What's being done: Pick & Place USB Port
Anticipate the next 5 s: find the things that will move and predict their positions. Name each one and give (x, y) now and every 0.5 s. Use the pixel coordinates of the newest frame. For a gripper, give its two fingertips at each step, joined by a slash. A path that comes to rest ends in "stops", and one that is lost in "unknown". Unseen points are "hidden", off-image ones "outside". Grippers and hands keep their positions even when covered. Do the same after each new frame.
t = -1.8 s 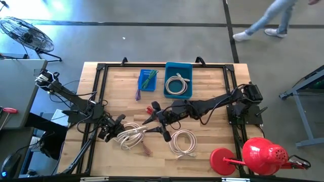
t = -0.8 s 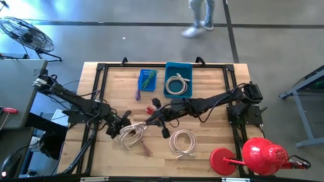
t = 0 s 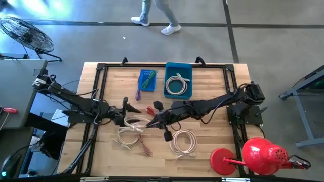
white coiled cable: (137, 125) (146, 107) (156, 89) (170, 77) (178, 72) (178, 74) (176, 78) (176, 81) stops
robot's left gripper: (141, 112)/(140, 119) (140, 106)/(139, 113) (139, 105)/(139, 112) stops
robot's right gripper: (146, 126)/(146, 126) (155, 107)/(155, 107) (164, 90)/(164, 90) (176, 77)/(176, 77) (184, 72)/(184, 72) (183, 75)/(183, 75) (176, 83)/(177, 80) (181, 83)/(184, 78) (182, 88)/(185, 84) (186, 93)/(188, 89) (184, 102)/(187, 98)

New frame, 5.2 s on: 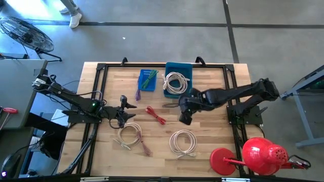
robot's left gripper: (137, 107)/(136, 114) (140, 111)/(139, 119) (140, 111)/(139, 119) (140, 113)/(138, 120) (139, 113)/(138, 120) (139, 113)/(137, 121) (138, 118)/(135, 125) (138, 120)/(134, 127) (140, 116)/(137, 122) (150, 115)/(146, 120) (154, 110)/(150, 115)
robot's right gripper: (181, 109)/(182, 105) (170, 117)/(171, 112) (169, 121)/(170, 116) (164, 124)/(165, 119) (165, 124)/(165, 119) (163, 123)/(164, 117) (163, 128)/(163, 123) (164, 128)/(164, 123) (164, 128)/(164, 123) (171, 119)/(172, 114) (179, 117)/(181, 112)

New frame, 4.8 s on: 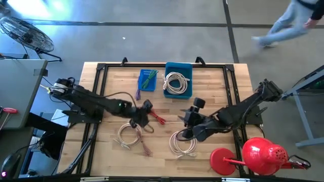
red cable bundle: (156, 115) (156, 115) (156, 115) (152, 106) (148, 97) (142, 81) hidden hidden hidden hidden hidden
robot's left gripper: (153, 111)/(149, 116) (155, 109)/(151, 114) (157, 112)/(152, 117) (157, 112)/(156, 113) (148, 98)/(148, 98) (142, 78)/(142, 79) (138, 71)/(138, 71) (141, 76)/(141, 77) (145, 80)/(144, 80) (149, 81)/(148, 81) (151, 81)/(149, 83)
robot's right gripper: (178, 116)/(180, 111) (179, 117)/(181, 112) (180, 117)/(182, 112) (182, 116)/(184, 111) (184, 115)/(186, 110) stops

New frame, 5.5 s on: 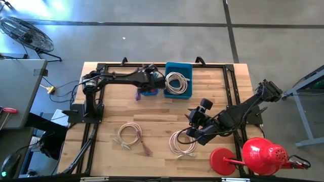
white coiled cable: (129, 135) (129, 135) (129, 135) (129, 135) (129, 135) (129, 135) (132, 135) (142, 134) (153, 132) (158, 129) (158, 135)
pink cable bundle: (144, 144) (144, 144) (144, 144) (144, 144) (144, 144) (145, 144) (146, 143) (149, 143) (154, 145) stops
robot's left gripper: (143, 64)/(139, 66) (129, 84)/(126, 89) (123, 102)/(122, 107) (123, 122)/(122, 127) (128, 123)/(127, 128) (125, 122)/(125, 127) (126, 122)/(126, 125) (143, 124)/(143, 124) (156, 122)/(156, 122) (164, 119)/(164, 119) (165, 124)/(165, 124)
robot's right gripper: (186, 114)/(188, 109) (189, 117)/(191, 112) (190, 119)/(192, 115) (189, 118)/(192, 113) (189, 118)/(192, 113) (189, 118)/(192, 113) (189, 118)/(192, 113) (189, 118)/(191, 113) (189, 118)/(191, 113) (189, 118)/(191, 113) (180, 131)/(180, 125)

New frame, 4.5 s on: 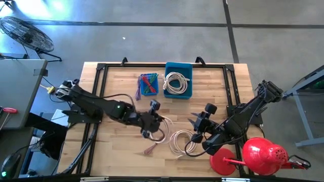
white coiled cable: (158, 129) (158, 135) (157, 139) (156, 140) (155, 140) (154, 141) (154, 142) (153, 143) (151, 141) (152, 135) (159, 127)
robot's left gripper: (164, 119)/(164, 119) (165, 124)/(165, 124) (162, 126)/(162, 126) (161, 127)/(161, 127) (161, 127)/(161, 128) (161, 128)/(161, 128) (161, 129)/(161, 130) (161, 131)/(161, 131) (162, 129)/(162, 129) (163, 119)/(161, 122) (152, 103)/(152, 106)
robot's right gripper: (189, 118)/(191, 113) (180, 131)/(180, 125) (174, 141)/(174, 135) (175, 146)/(174, 142) (170, 144)/(169, 140) (168, 145)/(166, 140) (166, 143)/(164, 138) (162, 143)/(161, 138) (162, 141)/(161, 140) (162, 139)/(162, 138) (169, 130)/(168, 130)

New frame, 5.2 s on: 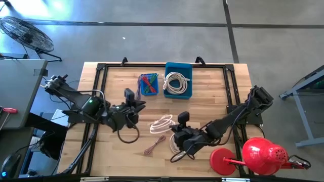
white coiled cable: (163, 124) (165, 102) (169, 84) (171, 81) (173, 80) (174, 79) stops
robot's left gripper: (146, 102)/(145, 105) (136, 106)/(136, 109) (134, 108)/(134, 110) (134, 109)/(134, 111) stops
robot's right gripper: (170, 127)/(170, 127) (174, 95)/(174, 95) (173, 89)/(173, 89) (176, 85)/(176, 85) (178, 85)/(180, 82) (180, 81)/(185, 76) (181, 79)/(186, 74) (181, 80)/(185, 75) (182, 74)/(187, 70) (186, 68)/(191, 64) (178, 85)/(181, 80)

